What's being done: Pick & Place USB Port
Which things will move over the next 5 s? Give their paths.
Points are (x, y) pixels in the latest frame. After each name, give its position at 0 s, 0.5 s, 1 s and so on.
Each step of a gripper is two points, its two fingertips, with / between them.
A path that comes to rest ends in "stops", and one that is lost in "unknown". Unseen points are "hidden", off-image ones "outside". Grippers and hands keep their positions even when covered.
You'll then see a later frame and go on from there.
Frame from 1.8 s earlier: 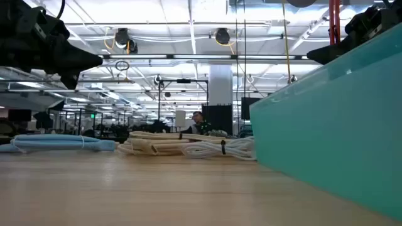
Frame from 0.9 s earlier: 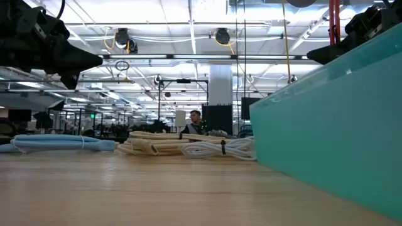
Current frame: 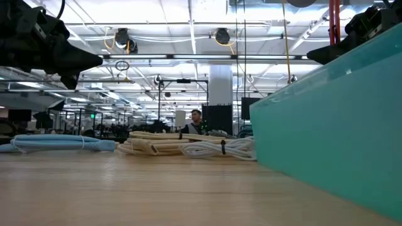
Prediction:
robot's left gripper: (102, 61)/(101, 60) (101, 62)/(101, 60) (102, 61)/(101, 60) (101, 61)/(101, 60) (104, 35)/(103, 34) outside outside (152, 5)/(152, 4) (145, 18)/(145, 17) (145, 18)/(145, 17) (144, 21)/(144, 20)
robot's right gripper: (307, 73)/(307, 73) (307, 73)/(307, 73) (307, 73)/(307, 73) (307, 73)/(307, 73) (307, 73)/(307, 73) (307, 73)/(307, 73) (307, 73)/(307, 73) (307, 71)/(307, 71) (322, 8)/(322, 8) (305, 13)/(305, 15) (248, 43)/(252, 47)

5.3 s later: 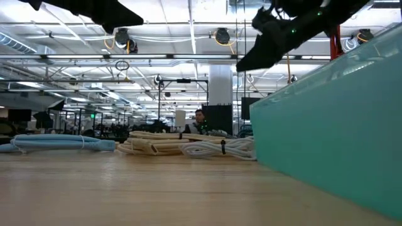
gray bundled cable: (231, 136) (231, 136) (231, 136) (226, 136) (226, 136) (228, 132) (231, 115) (233, 99) (231, 103) (228, 100) (220, 85)
robot's left gripper: (143, 23)/(143, 22) (143, 24)/(143, 23) (142, 26)/(142, 25) (142, 27)/(142, 26) (142, 27)/(142, 26) (142, 27)/(142, 26) (143, 29)/(143, 29) (142, 41)/(142, 41) (157, 83)/(157, 83) (194, 83)/(194, 84) (193, 80)/(197, 84)
robot's right gripper: (235, 71)/(235, 74) (239, 112)/(238, 112) (236, 134)/(236, 131) (235, 147)/(235, 143) (237, 146)/(237, 145) (238, 142)/(238, 142) (228, 103)/(228, 103) (228, 92)/(228, 92) (226, 89)/(226, 89) (224, 86)/(224, 86) (211, 50)/(211, 50)

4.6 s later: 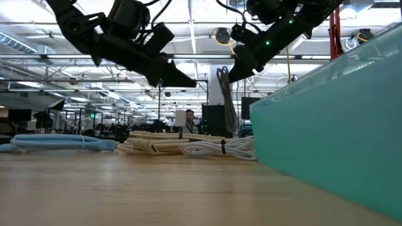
gray bundled cable: (227, 100) (219, 81) (210, 62) (206, 53) (202, 45) (202, 43) (199, 49) (192, 35) (186, 18) (186, 15) (187, 15)
robot's left gripper: (194, 83)/(195, 85) (194, 77)/(198, 81) (202, 59)/(205, 60) (205, 52)/(208, 50) (205, 55)/(208, 53) (206, 54)/(207, 54) (203, 61)/(203, 60) (190, 28)/(190, 27) (190, 26)/(189, 25) (189, 21)/(188, 20) (189, 22)/(189, 21)
robot's right gripper: (223, 84)/(223, 84) (209, 46)/(209, 46) (206, 41)/(206, 41) (202, 33)/(202, 33) (200, 26)/(200, 26) (199, 23)/(199, 23) (205, 28)/(207, 28) (200, 30)/(206, 35) (191, 8)/(194, 21) (189, 7)/(192, 20) (184, 0)/(186, 15)

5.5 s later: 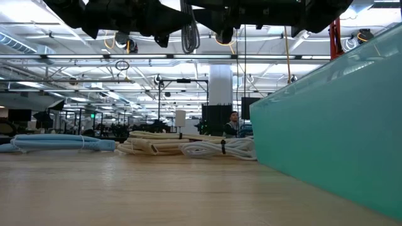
gray bundled cable: (188, 14) (193, 21) (199, 16) (255, 7) (342, 6) hidden hidden hidden hidden hidden hidden
robot's left gripper: (191, 21)/(190, 20) (195, 27)/(195, 27) (182, 42)/(180, 38) (162, 27)/(159, 24) (164, 30)/(161, 26) (167, 24)/(165, 21) (140, 21)/(134, 16) (108, 11)/(98, 4) (109, 11)/(99, 5) (104, 16)/(94, 10) (101, 16)/(91, 10)
robot's right gripper: (185, 2)/(186, 14) (178, 17)/(179, 21) (186, 16)/(186, 16) outside (331, 21)/(331, 22) outside outside outside outside outside outside

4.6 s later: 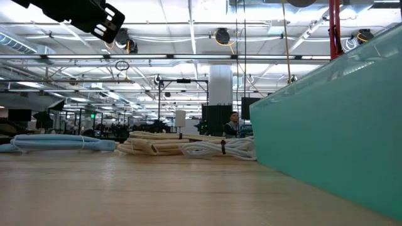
robot's left gripper: (104, 16)/(94, 10) (100, 18)/(90, 12) (103, 21)/(93, 15) (104, 19)/(94, 13) (104, 19)/(94, 13) (105, 18)/(95, 12) (118, 19)/(110, 15) (157, 51)/(157, 51) (161, 62)/(162, 61) (159, 67)/(160, 65) (158, 61)/(158, 59)
robot's right gripper: outside outside outside outside outside (312, 33)/(315, 43) outside/(266, 1) (259, 49)/(263, 52) (265, 88)/(269, 90) (266, 119)/(270, 120) (266, 131)/(267, 130)

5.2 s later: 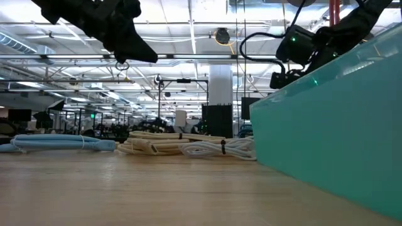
light blue coiled cable: hidden hidden hidden hidden hidden hidden (242, 99) (263, 66) (314, 41) (349, 64) hidden
robot's right gripper: (275, 137)/(276, 136) (245, 97)/(252, 99) (246, 130)/(253, 127) (255, 139)/(263, 135) (258, 148)/(266, 144) (260, 149)/(263, 148) (254, 131)/(257, 131) (273, 89)/(275, 90) (347, 73)/(350, 77) (378, 125)/(382, 127) (389, 140)/(395, 141)

